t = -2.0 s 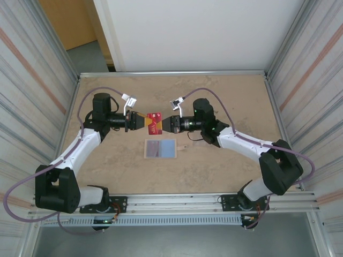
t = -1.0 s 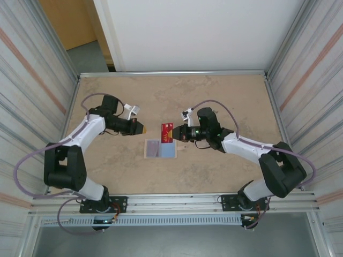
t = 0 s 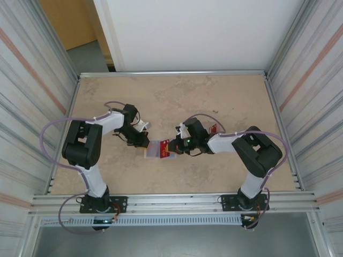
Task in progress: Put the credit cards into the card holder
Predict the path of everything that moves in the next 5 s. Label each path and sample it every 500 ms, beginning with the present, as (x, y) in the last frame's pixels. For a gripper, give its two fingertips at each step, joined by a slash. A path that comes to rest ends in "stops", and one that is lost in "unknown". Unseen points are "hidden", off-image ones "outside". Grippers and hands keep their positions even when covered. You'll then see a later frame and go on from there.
red credit card: (165, 149) (164, 151) (163, 153) (162, 155) (163, 157) (163, 156) (163, 153) (163, 152) (163, 156) (162, 156) (162, 150)
robot's right gripper: (166, 150)/(166, 150) (165, 152)/(165, 152) (164, 153)/(164, 153) (163, 157)/(163, 157) (165, 159)/(165, 159) (164, 157)/(164, 157) (165, 153)/(165, 153) (165, 152)/(165, 152) (164, 156)/(164, 156) (163, 157)/(163, 157) (163, 151)/(163, 151)

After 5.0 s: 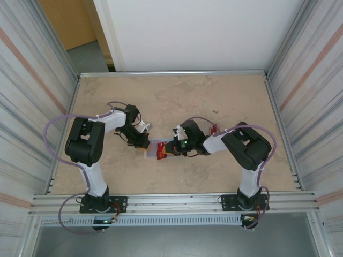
red credit card: (162, 150) (161, 149) (160, 148) (160, 147) (158, 147) (157, 148) (156, 147) (154, 148) stops
robot's right gripper: (163, 151)/(163, 151) (162, 149)/(162, 149) (161, 148)/(161, 148) (161, 147)/(161, 147) (160, 148)/(160, 148) (158, 148)/(160, 149) (159, 149)/(160, 149) (156, 150)/(158, 150) (159, 147)/(163, 148) (156, 143)/(160, 144) (156, 144)/(160, 145)

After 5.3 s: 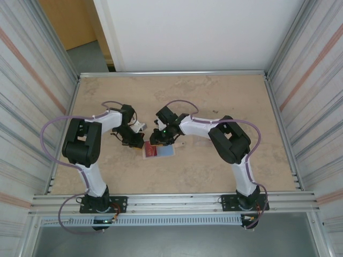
robot's left gripper: (143, 148)/(143, 149) (143, 148)/(143, 148) (137, 146)/(144, 145) (141, 150)/(148, 148) (145, 149)/(150, 147) (149, 146)/(152, 144) (155, 143)/(158, 141) (162, 142)/(164, 140) (165, 144)/(167, 142) stops
robot's right gripper: (152, 144)/(155, 145) (152, 144)/(157, 145) (167, 146)/(172, 146) (169, 146)/(174, 146) (168, 147)/(174, 147) (167, 147)/(173, 147) (165, 147)/(171, 147) (169, 147)/(173, 148) (172, 147)/(177, 149) (169, 149)/(173, 151) (170, 152)/(172, 153)

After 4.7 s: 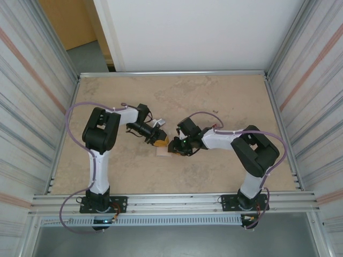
beige card holder: (164, 146) (163, 146) (163, 146) (164, 146) (163, 146) (159, 151) stops
robot's left gripper: (167, 145)/(168, 143) (167, 144)/(170, 142) (155, 145)/(160, 143) (160, 148)/(163, 146) (160, 148)/(161, 147) (153, 155)/(154, 155) stops
robot's right gripper: (169, 151)/(173, 152) (170, 152)/(171, 152) (170, 152)/(170, 152) (170, 152)/(170, 152) (172, 152)/(174, 153) (184, 154)/(187, 155) (181, 157)/(184, 157) (179, 156)/(181, 157) (169, 153)/(170, 154) (163, 151)/(165, 151) (161, 150)/(163, 150)

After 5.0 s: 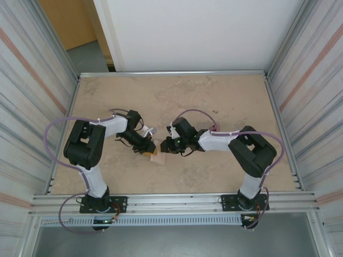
beige card holder: (159, 152) (159, 150) (159, 150) (158, 151) (158, 151) (158, 151) (160, 148) (160, 145) (158, 143) (158, 143) (164, 149)
robot's left gripper: (155, 154)/(156, 154) (155, 152)/(156, 152) (155, 153)/(156, 152) (156, 153)/(156, 153) (155, 153)/(156, 153) (154, 153)/(155, 153) (157, 150)/(157, 150) (157, 147)/(157, 146) (154, 146)/(155, 146) (154, 146)/(155, 146) (139, 141)/(145, 142)
robot's right gripper: (161, 150)/(163, 150) (161, 150)/(163, 150) (161, 150)/(162, 150) (161, 150)/(163, 150) (161, 151)/(162, 151) (159, 151)/(160, 151) (166, 144)/(170, 145) (173, 134)/(181, 135) (165, 133)/(172, 134) (163, 134)/(163, 134) (169, 140)/(169, 140)

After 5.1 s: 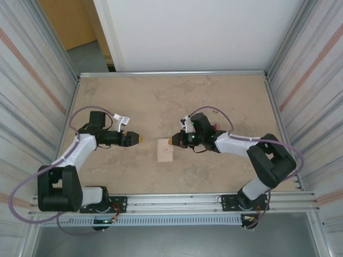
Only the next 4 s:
robot's left gripper: (136, 138)/(142, 139) (121, 133)/(132, 135) (113, 126)/(129, 130) (113, 124)/(129, 128) (115, 120)/(131, 126) (112, 120)/(128, 124) (108, 118)/(126, 121) stops
robot's right gripper: (170, 142)/(170, 142) (171, 148)/(173, 148) (176, 147)/(183, 148) (192, 130)/(204, 130) (214, 121)/(234, 123) (230, 123)/(249, 126) (238, 122)/(256, 126) (235, 122)/(252, 126) (232, 119)/(249, 122)

